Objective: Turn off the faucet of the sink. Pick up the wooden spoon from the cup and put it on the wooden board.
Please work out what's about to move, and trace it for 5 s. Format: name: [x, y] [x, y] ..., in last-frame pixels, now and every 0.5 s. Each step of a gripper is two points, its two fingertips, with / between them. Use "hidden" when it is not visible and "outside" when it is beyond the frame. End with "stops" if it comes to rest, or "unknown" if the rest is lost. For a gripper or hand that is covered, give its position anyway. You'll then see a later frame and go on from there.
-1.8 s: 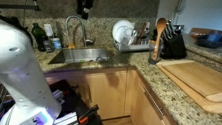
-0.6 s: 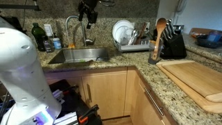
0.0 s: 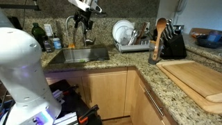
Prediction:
gripper: [85, 34]/[76, 28] [90, 44]/[82, 41] [95, 42]/[87, 41] [99, 47]/[92, 46] [104, 40]/[98, 39] [102, 41]/[96, 39] [104, 44]/[98, 41] [104, 43]/[98, 40] [103, 42]/[98, 39] [100, 37]/[94, 34] [99, 37]/[93, 34]

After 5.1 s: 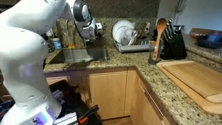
gripper: [99, 36]/[94, 33] [101, 37]/[96, 33] [95, 38]/[90, 34] [101, 36]/[95, 33] [102, 36]/[96, 34] [101, 37]/[95, 34] [99, 41]/[93, 39] [100, 39]/[94, 36] [99, 39]/[94, 36] [92, 32]/[87, 27] [92, 32]/[88, 26]

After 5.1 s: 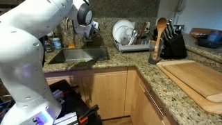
gripper: [93, 32]/[89, 26] [105, 25]/[99, 21] [102, 22]/[96, 18] [103, 20]/[96, 18] [100, 16]/[94, 15] [117, 18]/[110, 22] [125, 17]/[118, 23] [153, 24]/[147, 31] [166, 31]/[159, 35] [161, 33]/[152, 34] [161, 37]/[151, 36]

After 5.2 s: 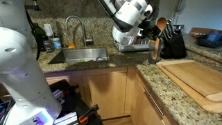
wooden spoon: [159, 38] [159, 38] [159, 38] [159, 38] [159, 38] [159, 38] [160, 38] [161, 38] [163, 36] [175, 13] [204, 3]
gripper: [159, 38]/[149, 38] [164, 33]/[155, 36] [163, 36]/[154, 37] [168, 32]/[157, 33] [165, 33]/[155, 32] [161, 35]/[152, 33] [161, 36]/[154, 35] [161, 37]/[158, 36] [165, 34]/[162, 34] [179, 7]/[176, 8] outside

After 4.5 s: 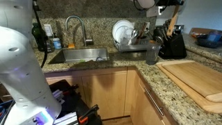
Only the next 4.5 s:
wooden spoon: [176, 11] [206, 2] [208, 27] [210, 54] [220, 78] [212, 70] [208, 72] [206, 77] [206, 81] [206, 82]
gripper: [181, 5]/[177, 6] outside outside/[219, 31] outside outside outside [218, 81]/[220, 79] [210, 83]/[214, 82] [209, 84]/[218, 84] [198, 67]/[213, 70]

